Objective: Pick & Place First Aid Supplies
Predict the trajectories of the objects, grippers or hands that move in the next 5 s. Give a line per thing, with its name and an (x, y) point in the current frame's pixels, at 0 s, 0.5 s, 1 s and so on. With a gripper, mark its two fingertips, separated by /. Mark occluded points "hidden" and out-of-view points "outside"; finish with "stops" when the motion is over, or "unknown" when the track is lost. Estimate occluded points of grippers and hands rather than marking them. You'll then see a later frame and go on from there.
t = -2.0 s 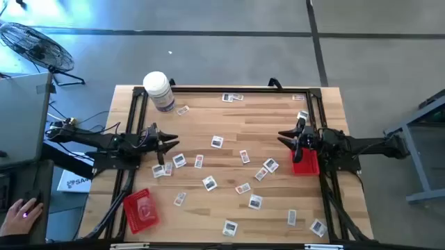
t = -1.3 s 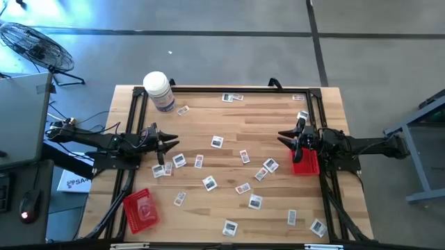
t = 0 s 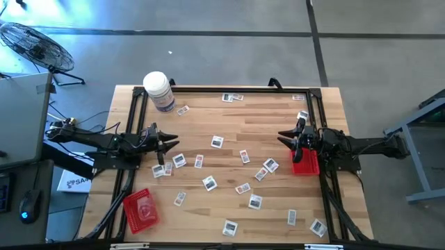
robot's right gripper: (277, 138)/(278, 133) (277, 138)/(278, 133) (278, 134)/(279, 130) (282, 127)/(283, 123) (286, 117)/(288, 114) (260, 130)/(262, 126) (254, 152)/(257, 148) (260, 168)/(264, 165) (262, 167)/(267, 163) (265, 168)/(269, 165) (261, 165)/(266, 163)

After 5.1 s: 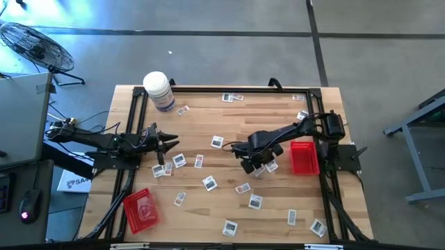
square white gauze packet: (270, 165) (269, 164) (267, 163) (268, 161) (268, 159) (268, 158) (268, 158) (268, 159) (268, 158) (265, 154) (265, 152)
robot's right gripper: (260, 166)/(264, 164) (260, 165)/(264, 162) (260, 168)/(263, 164) (260, 164)/(262, 161) (262, 160)/(262, 160) (262, 159)/(262, 159) (262, 160)/(265, 157) (263, 158)/(265, 156) (263, 157)/(263, 157) (260, 153)/(260, 153) (262, 151)/(262, 151)

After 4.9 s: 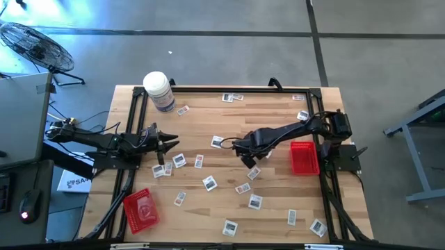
square white gauze packet: (265, 152) (267, 152) (270, 152) hidden (301, 158) stops
robot's right gripper: (261, 151)/(261, 151) (264, 150)/(264, 150) (277, 149)/(277, 149) (295, 150)/(295, 150) (305, 155)/(305, 155) (278, 160)/(278, 160) (254, 200)/(254, 200) (249, 209)/(250, 205) (248, 210)/(249, 205) (250, 208)/(250, 203) (250, 204)/(250, 200)

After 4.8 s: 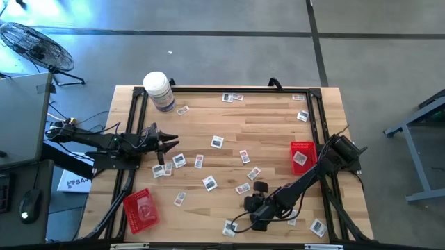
robot's right gripper: (250, 206)/(250, 201) (249, 198)/(249, 198) (249, 189)/(249, 189) (276, 152)/(276, 152) (297, 142)/(297, 142) (301, 149)/(301, 149) (300, 149)/(302, 147) (288, 124)/(293, 123) (293, 114)/(297, 115) (297, 115)/(299, 116) (297, 116)/(298, 117)

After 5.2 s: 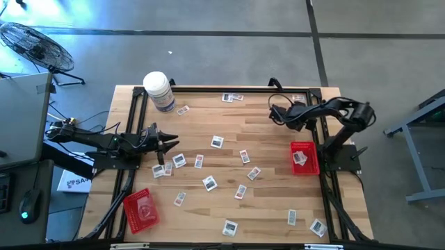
robot's right gripper: (296, 117)/(297, 117) (283, 123)/(283, 123) (262, 138)/(263, 138) (255, 131)/(256, 131) (256, 132)/(260, 130) (255, 132)/(259, 131) (256, 130)/(256, 130) (263, 132)/(263, 132) (299, 145)/(299, 145) (301, 150)/(301, 150) (297, 154)/(297, 154)

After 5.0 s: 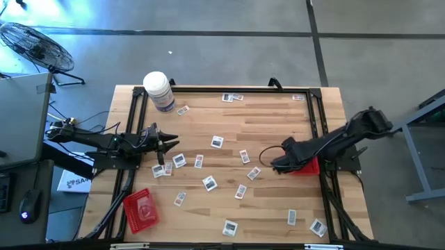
robot's right gripper: (297, 154)/(297, 154) (301, 152)/(305, 150) (247, 143)/(250, 139) (212, 148)/(214, 143) (211, 147)/(213, 141) (212, 147)/(214, 142) (214, 144)/(214, 143) (213, 143)/(213, 143) (216, 142)/(216, 142) (227, 148)/(227, 148) (229, 151)/(229, 151)

